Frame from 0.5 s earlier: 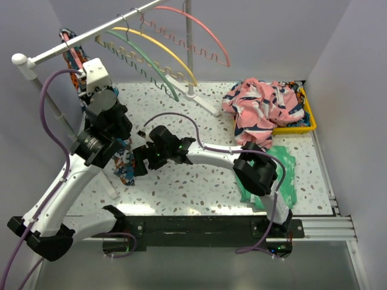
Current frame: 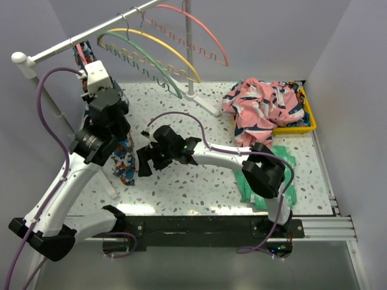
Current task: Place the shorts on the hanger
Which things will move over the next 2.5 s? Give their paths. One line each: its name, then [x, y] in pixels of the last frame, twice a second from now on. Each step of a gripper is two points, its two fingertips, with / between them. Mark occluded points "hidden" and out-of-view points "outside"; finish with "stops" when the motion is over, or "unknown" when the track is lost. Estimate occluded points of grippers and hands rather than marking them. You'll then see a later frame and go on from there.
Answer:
robot's left gripper: [96, 93]/[100, 91] [76, 93]/[103, 83] [77, 91]/[109, 84] [123, 80]/[152, 83] [175, 140]/[197, 150] [173, 156]/[193, 165]
robot's right gripper: [139, 175]/[153, 167] [140, 171]/[156, 161] [150, 165]/[166, 155] [178, 152]/[198, 144] [216, 161]/[237, 159] [218, 167]/[239, 168]

